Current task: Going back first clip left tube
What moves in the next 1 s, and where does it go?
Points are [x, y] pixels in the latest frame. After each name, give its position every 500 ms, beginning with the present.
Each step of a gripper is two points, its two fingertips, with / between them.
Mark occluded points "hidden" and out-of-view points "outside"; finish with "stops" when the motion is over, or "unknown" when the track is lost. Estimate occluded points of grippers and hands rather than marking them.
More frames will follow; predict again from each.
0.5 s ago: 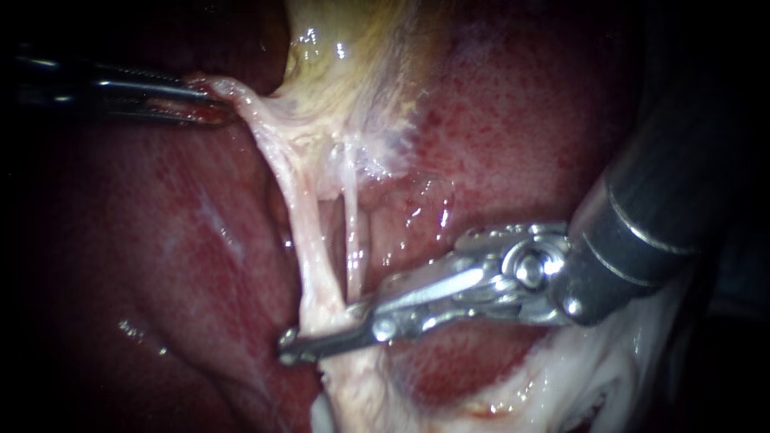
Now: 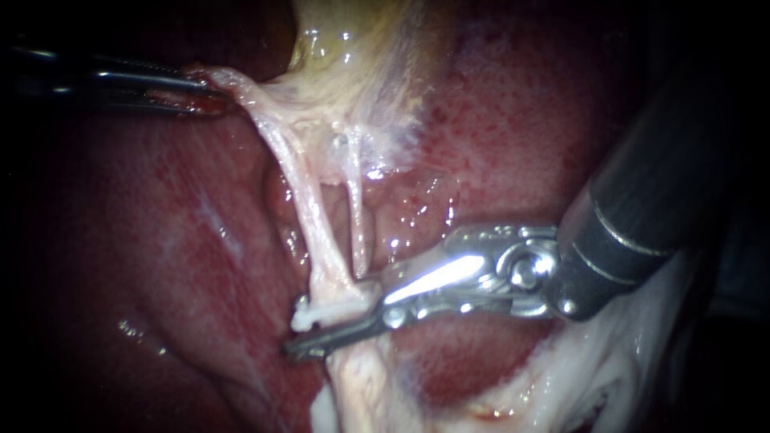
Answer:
right gripper: [297, 303]/[289, 350] [363, 231]/[353, 298] [472, 202]/[470, 283]

